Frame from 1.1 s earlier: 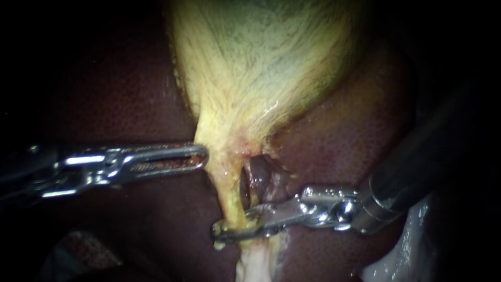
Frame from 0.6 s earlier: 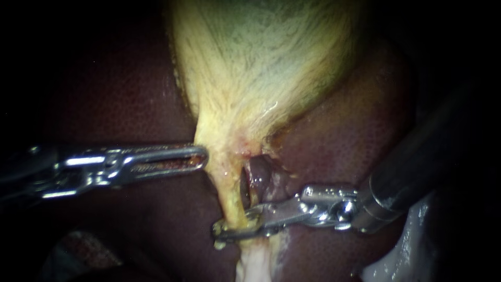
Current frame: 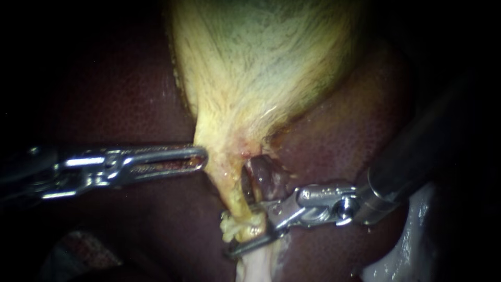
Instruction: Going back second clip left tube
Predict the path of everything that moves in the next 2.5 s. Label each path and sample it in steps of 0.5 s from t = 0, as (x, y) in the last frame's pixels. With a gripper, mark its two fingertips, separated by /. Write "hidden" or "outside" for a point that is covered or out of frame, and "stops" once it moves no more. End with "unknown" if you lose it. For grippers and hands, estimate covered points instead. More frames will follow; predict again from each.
right gripper: (228, 211)/(227, 254) (225, 200)/(225, 244) (238, 195)/(242, 240) (270, 187)/(278, 233) (297, 170)/(305, 219) (305, 162)/(313, 211)

